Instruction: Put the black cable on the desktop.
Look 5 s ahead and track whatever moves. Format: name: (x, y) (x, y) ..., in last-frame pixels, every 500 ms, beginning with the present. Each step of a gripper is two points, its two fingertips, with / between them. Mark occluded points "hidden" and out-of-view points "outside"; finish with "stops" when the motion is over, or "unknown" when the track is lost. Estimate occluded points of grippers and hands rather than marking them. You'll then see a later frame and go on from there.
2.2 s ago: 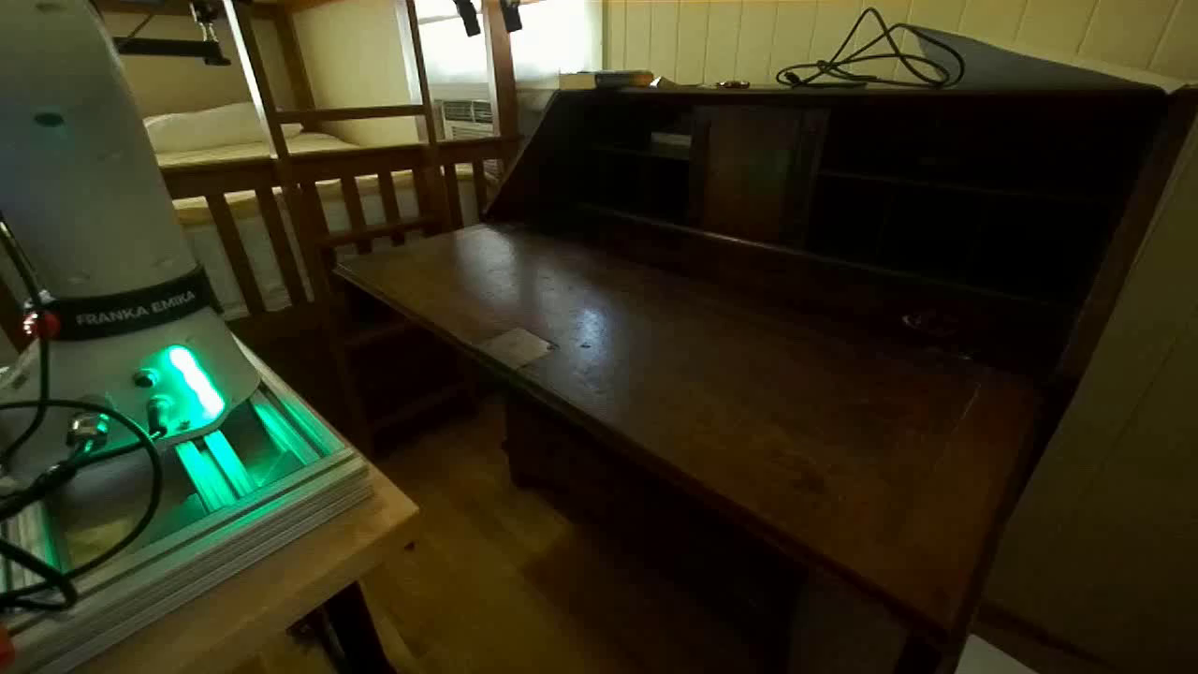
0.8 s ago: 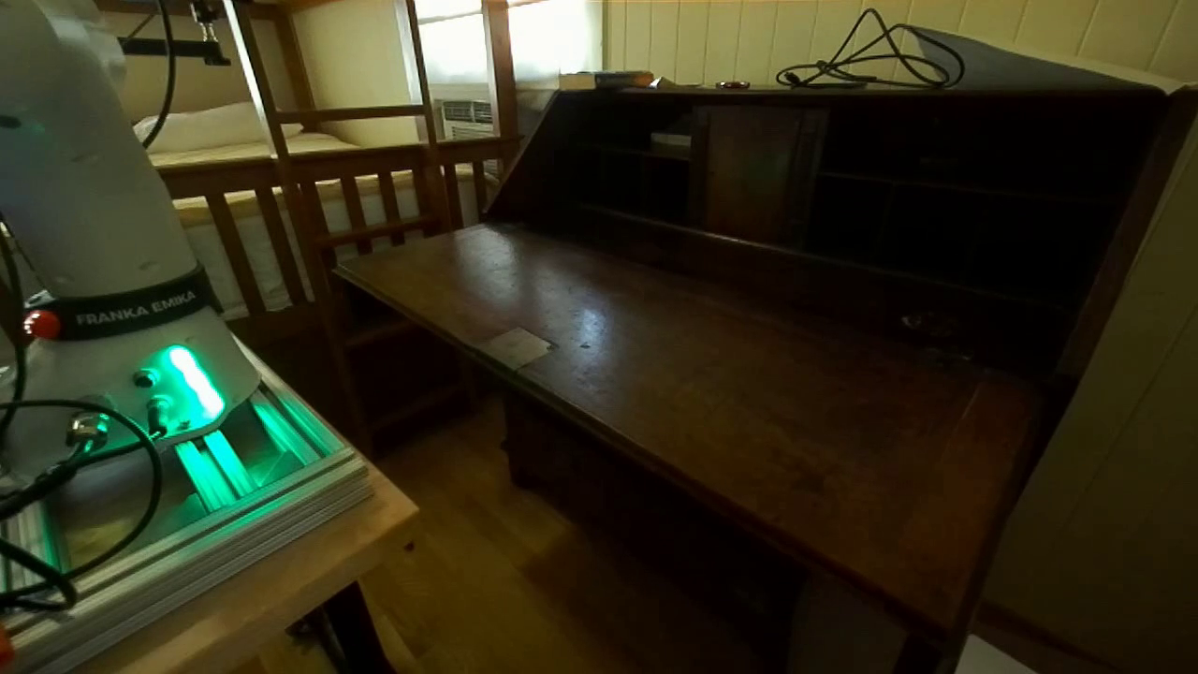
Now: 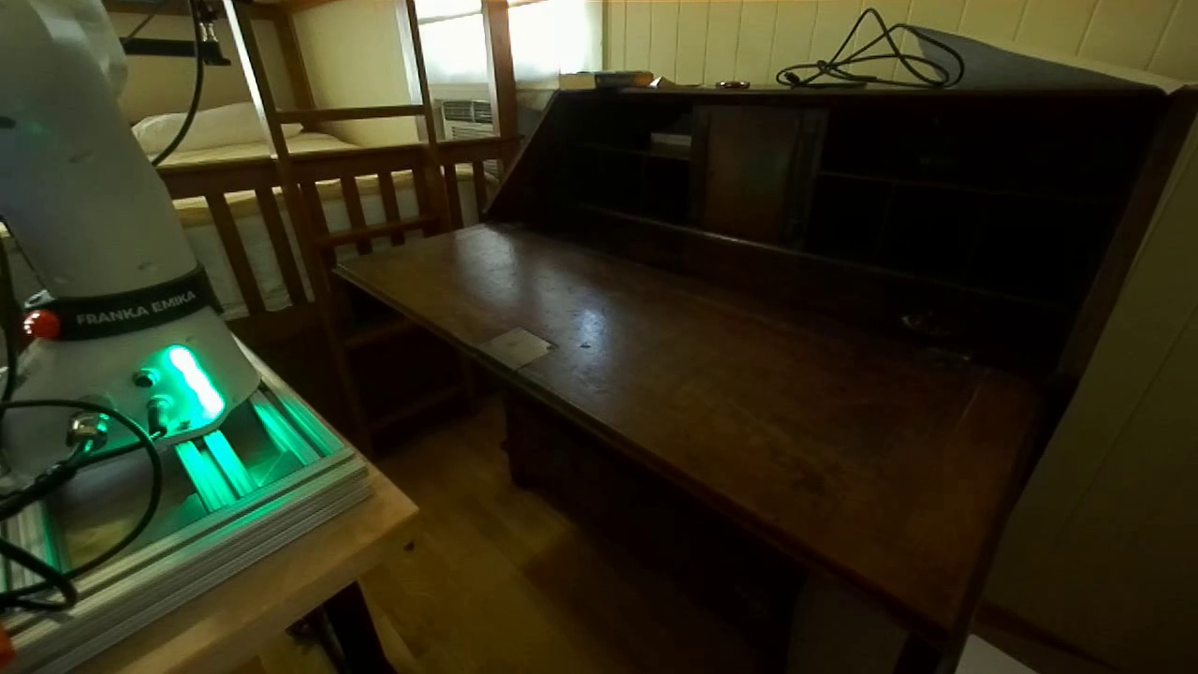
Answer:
gripper: outside outside outside outside (830, 2)/outside outside (873, 28)/outside (878, 42)/(907, 8) (878, 36)/(886, 28) (872, 23)/(874, 21) outside

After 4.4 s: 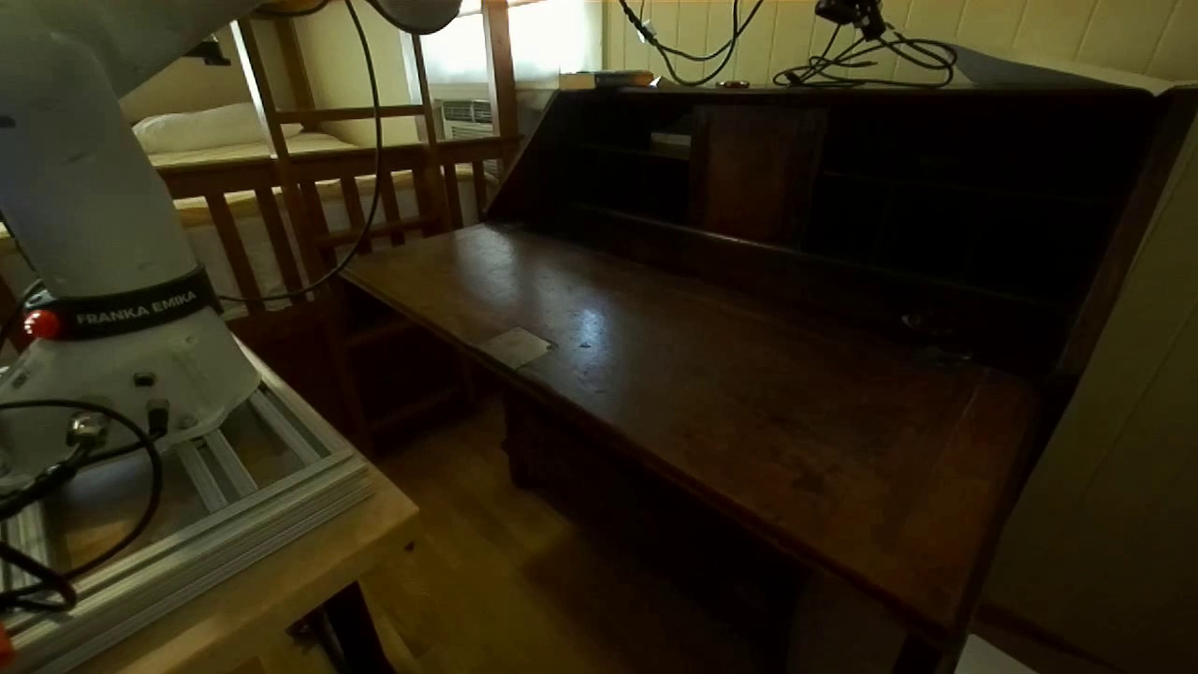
black cable: (869, 60) hidden hidden hidden hidden (708, 36) (624, 68) (616, 51) (630, 34) (631, 51) (628, 93)
gripper: (876, 35)/(878, 32) outside outside outside outside outside outside outside outside outside outside

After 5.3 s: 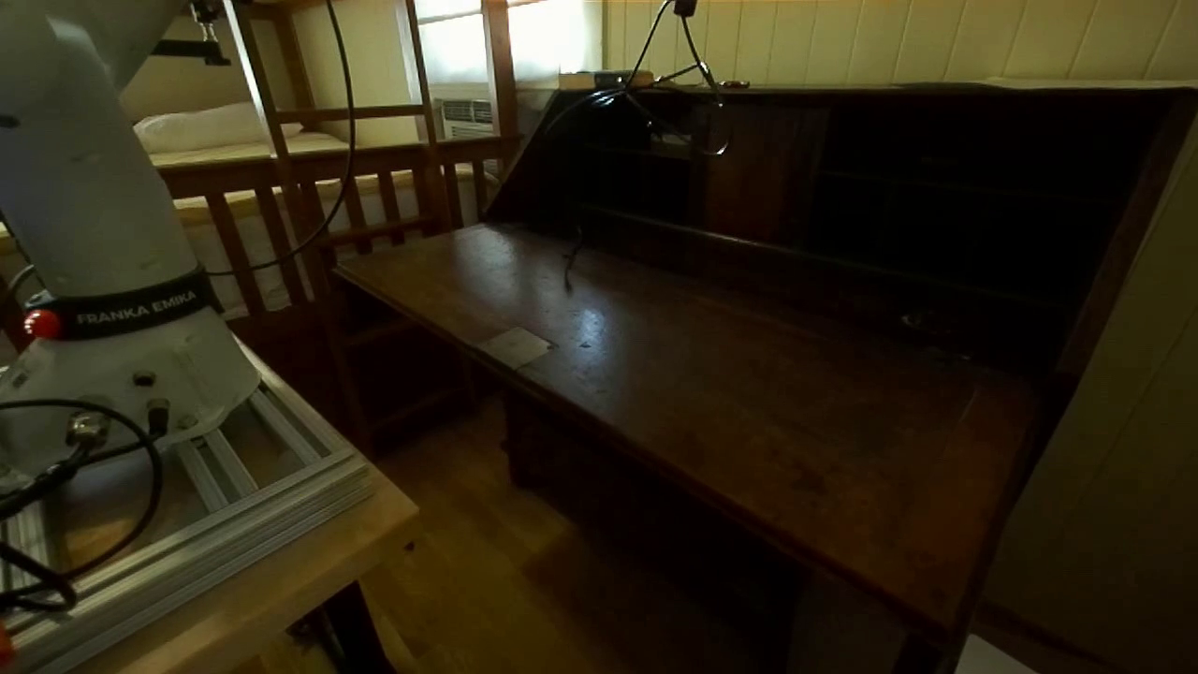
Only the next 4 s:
black cable: (633, 112) (643, 118) (640, 182) (646, 208) stops
gripper: (683, 13)/(686, 14) (687, 15)/(690, 17) (689, 129)/(692, 130) (671, 177)/(678, 180) (672, 111)/(699, 125) (664, 41)/(690, 76) (646, 20)/(677, 61) outside/(702, 38) outside/(728, 27)

